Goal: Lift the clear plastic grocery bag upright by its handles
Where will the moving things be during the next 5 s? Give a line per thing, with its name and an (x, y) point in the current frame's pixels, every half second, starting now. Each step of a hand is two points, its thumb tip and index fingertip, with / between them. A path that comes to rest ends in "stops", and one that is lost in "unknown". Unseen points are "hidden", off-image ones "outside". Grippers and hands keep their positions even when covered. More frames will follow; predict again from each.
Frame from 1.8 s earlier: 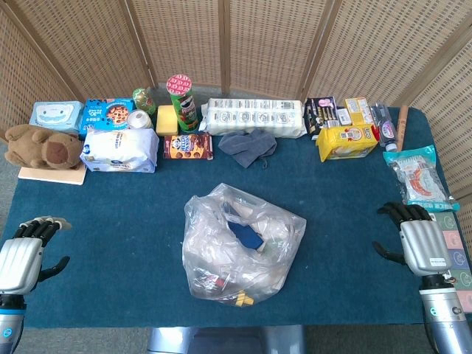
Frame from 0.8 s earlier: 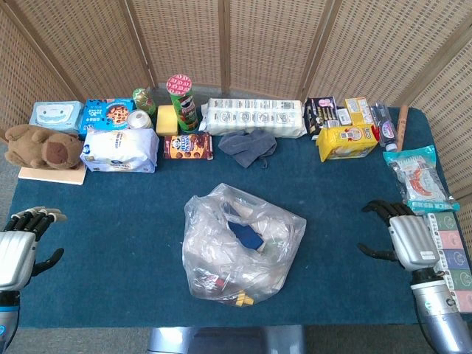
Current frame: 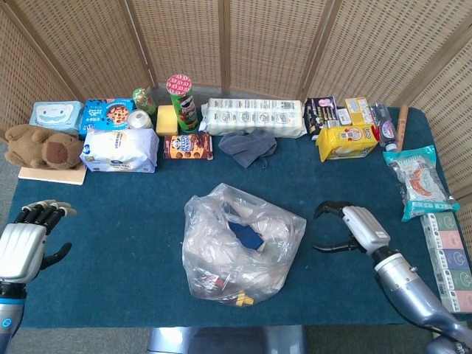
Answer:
clear plastic grocery bag: (241, 246) (241, 246) (241, 246) (241, 246) (241, 245) (241, 243) (242, 239) (246, 237) (246, 240) stops
left robot hand: (70, 244)/(76, 212) (69, 245)/(75, 214) (67, 245)/(73, 214) (64, 246)/(69, 215) (66, 246)/(72, 215) (70, 247)/(76, 216) (73, 248)/(79, 217) (76, 247)/(83, 217) (87, 242)/(96, 212) (124, 227)/(139, 201) (162, 218)/(181, 196)
right robot hand: (313, 246)/(314, 217) (299, 246)/(302, 220) (287, 250)/(293, 222) (268, 249)/(269, 230) (264, 227)/(257, 220) (285, 201)/(267, 202) (313, 177)/(285, 183) (335, 167)/(307, 174) (341, 173)/(307, 179) (330, 188)/(288, 194) (329, 192)/(283, 198)

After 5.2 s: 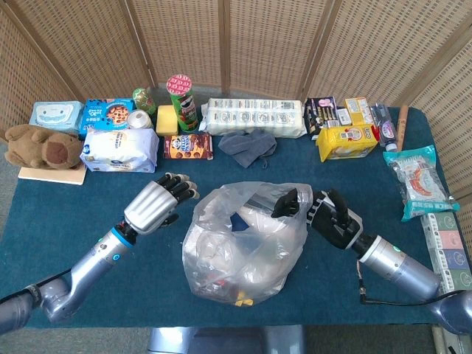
left robot hand: (178, 216)/(198, 196) (204, 214)/(222, 199) (208, 206)/(221, 196) (217, 196)/(231, 185) (232, 192)/(251, 179) (240, 192)/(260, 178) (249, 192)/(272, 177) (261, 190)/(283, 174) (262, 187)/(284, 170) (259, 184)/(283, 165) (262, 185)/(286, 165)
right robot hand: (331, 190)/(285, 197) (332, 190)/(284, 198) (333, 190)/(285, 198) (328, 193)/(279, 201) (320, 194)/(268, 202) (315, 190)/(262, 202) (305, 187)/(251, 200) (299, 182)/(249, 194) (306, 176)/(249, 190) (304, 179)/(247, 192) (298, 179)/(246, 193)

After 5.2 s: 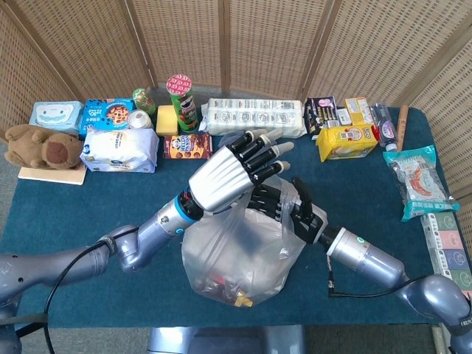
left robot hand: (265, 186)/(289, 165) (270, 186)/(296, 165) (272, 186)/(299, 163) (273, 186)/(300, 163) (274, 186)/(302, 164) (275, 187)/(305, 165) (275, 186)/(306, 164) (273, 185)/(304, 162) (269, 182)/(301, 159) (256, 181)/(291, 155) (237, 187)/(274, 153)
right robot hand: (295, 178)/(246, 192) (290, 176)/(244, 194) (290, 174)/(242, 195) (289, 175)/(240, 197) (285, 178)/(235, 201) (284, 178)/(231, 204) (282, 179)/(227, 212) (281, 179)/(228, 223) (282, 177)/(237, 230) (286, 176)/(250, 235) (291, 173)/(258, 233)

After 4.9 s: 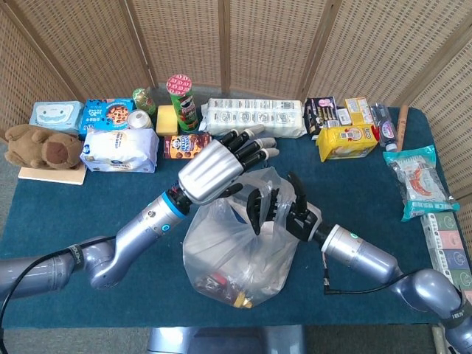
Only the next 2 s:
clear plastic grocery bag: (240, 240) (240, 239) (241, 237) (265, 218) (289, 199)
left robot hand: (241, 186)/(278, 153) (221, 190)/(256, 153) (166, 185)/(188, 143) (120, 217)/(133, 173) (74, 248)/(78, 203)
right robot hand: (290, 173)/(257, 234) (295, 170)/(260, 232) (302, 160)/(264, 229) (309, 154)/(282, 211) (316, 148)/(299, 194)

